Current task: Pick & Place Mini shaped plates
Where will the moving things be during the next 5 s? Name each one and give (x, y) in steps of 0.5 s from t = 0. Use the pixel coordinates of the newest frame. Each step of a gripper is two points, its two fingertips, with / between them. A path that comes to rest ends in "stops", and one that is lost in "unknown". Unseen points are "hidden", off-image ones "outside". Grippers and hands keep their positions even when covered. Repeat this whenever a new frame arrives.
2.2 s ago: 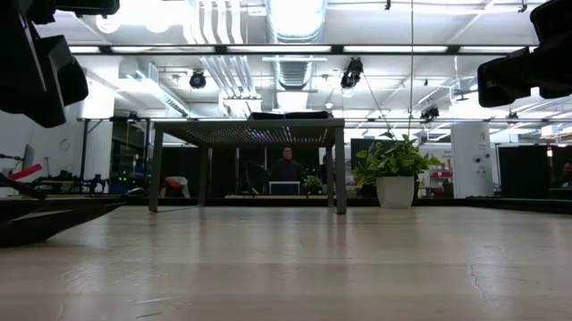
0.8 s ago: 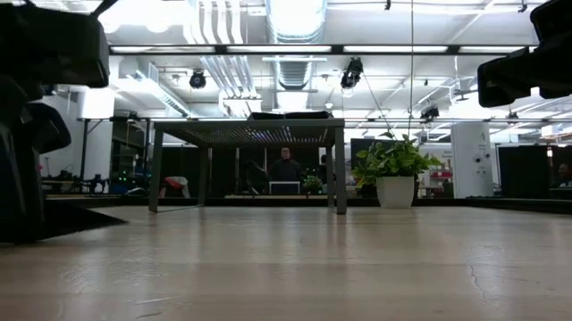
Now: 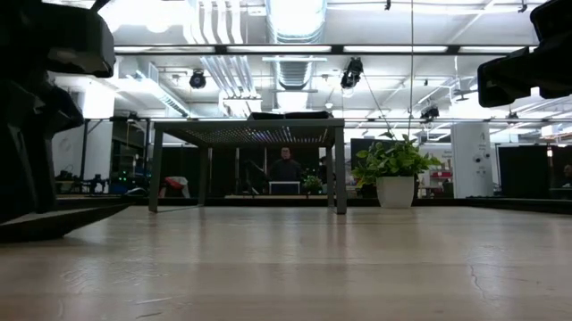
black leaf-shaped mini plate: (49, 223) (47, 212) (44, 201) (67, 171) (108, 130) (147, 89) (180, 64) (208, 87) (217, 107) (214, 114) (211, 115)
robot's left gripper: (43, 207)/(25, 207) (50, 226)/(35, 229) (36, 230)/(35, 230) (67, 158)/(67, 158) (100, 117)/(100, 117) (132, 90)/(132, 90) (177, 56)/(177, 56) (206, 87)/(206, 87) (211, 111)/(211, 111) (214, 116)/(214, 116) (207, 119)/(207, 119)

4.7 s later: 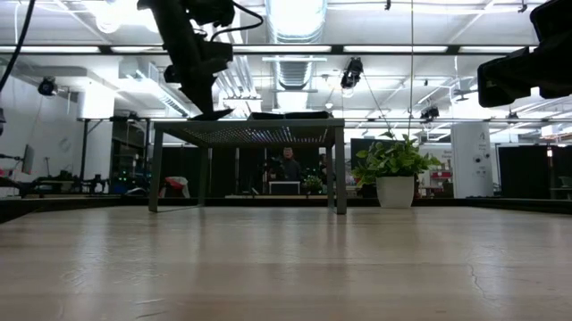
robot's left gripper: (210, 118)/(210, 118) (207, 118)/(207, 118) (209, 117)/(210, 117) (209, 115)/(212, 116) (193, 90)/(195, 88) (169, 63)/(169, 57) (125, 82)/(122, 74) (43, 110)/(32, 94) outside outside outside

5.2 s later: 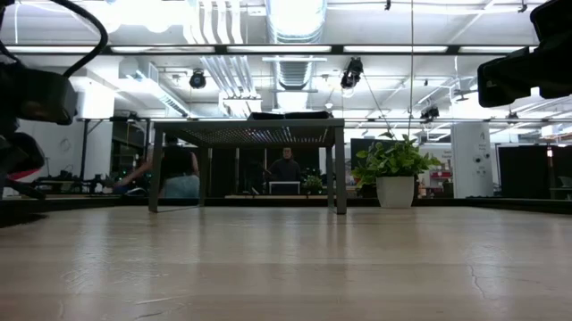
black leaf-shaped mini plate: (7, 215) (16, 206) (25, 197) (112, 129) (180, 89) (202, 85) (207, 102) (208, 112) (209, 115) (211, 118) (212, 119)
robot's left gripper: outside outside (7, 186)/(7, 186) (115, 103)/(115, 103) (192, 74)/(192, 74) (205, 81)/(205, 81) (213, 101)/(213, 101) (214, 106)/(214, 106) (213, 113)/(213, 113) (216, 116)/(216, 116) (216, 117)/(217, 117)

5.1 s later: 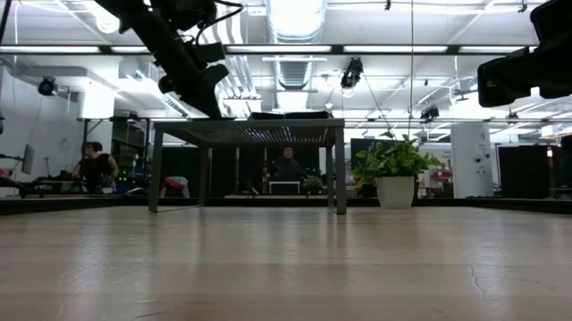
robot's left gripper: (215, 117)/(217, 117) (219, 97)/(224, 94) (201, 49)/(201, 38) (168, 13)/outside (158, 27)/(152, 3) (108, 9)/outside outside outside outside outside outside

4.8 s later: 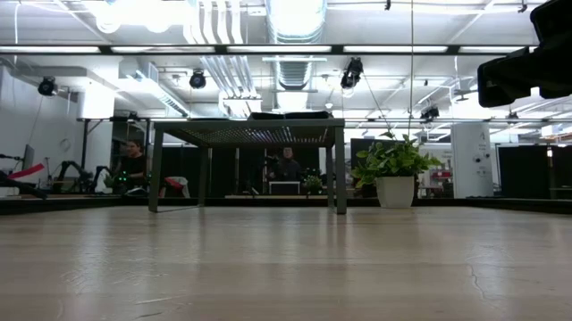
black leaf-shaped mini plate: hidden hidden hidden hidden hidden (98, 129) (178, 71) (207, 53) (212, 51) (213, 58) (212, 76)
robot's left gripper: outside outside outside outside outside (101, 132)/(101, 132) (190, 63)/(190, 63) (214, 48)/(214, 48) (215, 49)/(215, 49) (215, 57)/(215, 57) (216, 73)/(216, 73)

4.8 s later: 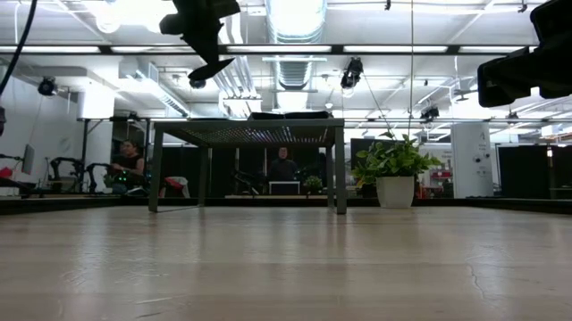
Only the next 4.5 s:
black leaf-shaped mini plate: (210, 70) (215, 86) (214, 94) (212, 103) (211, 111) (210, 116) stops
robot's left gripper: (213, 69)/(213, 69) (219, 84)/(219, 84) (219, 89)/(219, 89) (214, 109)/(214, 109) (216, 111)/(216, 111) (217, 115)/(221, 116) (205, 97)/(207, 94) (110, 18)/(102, 5) outside outside

